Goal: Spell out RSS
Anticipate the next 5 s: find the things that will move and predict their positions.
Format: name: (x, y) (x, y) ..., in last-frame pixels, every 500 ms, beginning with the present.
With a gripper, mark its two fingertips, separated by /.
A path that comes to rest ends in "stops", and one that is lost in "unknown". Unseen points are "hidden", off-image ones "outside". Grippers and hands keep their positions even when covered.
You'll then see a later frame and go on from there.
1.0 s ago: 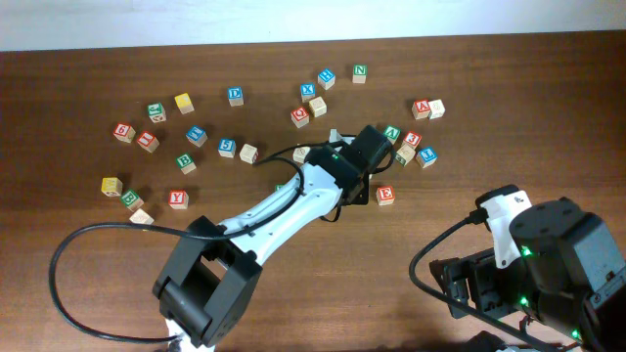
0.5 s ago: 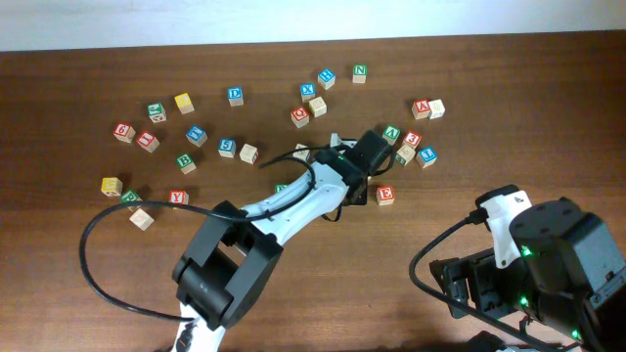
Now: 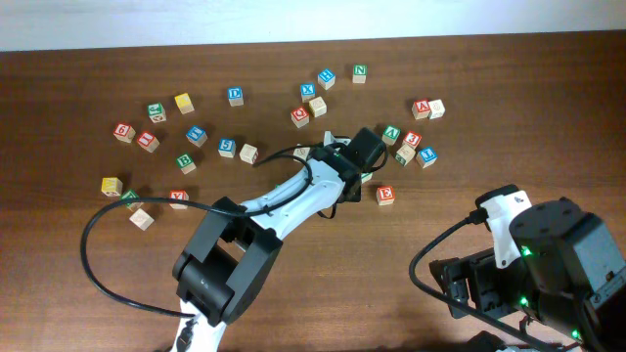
robot's left gripper: (331, 187)/(331, 187) (328, 185)/(328, 185) (325, 184)/(325, 184) (322, 184)/(322, 184) (322, 184)/(322, 184) (320, 183)/(320, 183) (282, 199)/(282, 199) (210, 253)/(263, 279) (190, 265)/(245, 287) (177, 228)/(232, 243) (173, 220)/(227, 226)

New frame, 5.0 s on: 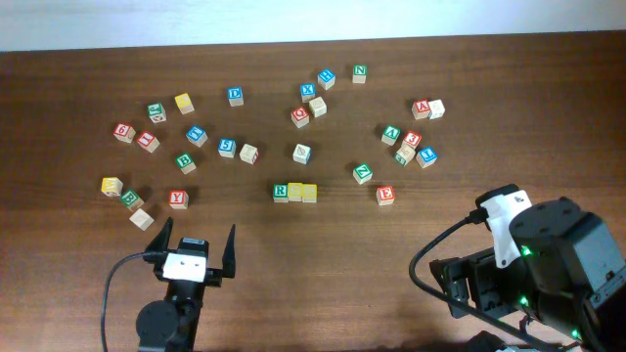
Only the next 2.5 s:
robot's right gripper: (433, 268)/(494, 247) (433, 268)/(494, 247) (405, 222)/(461, 190) (393, 216)/(440, 187) (395, 235)/(438, 211) (398, 233)/(442, 209)

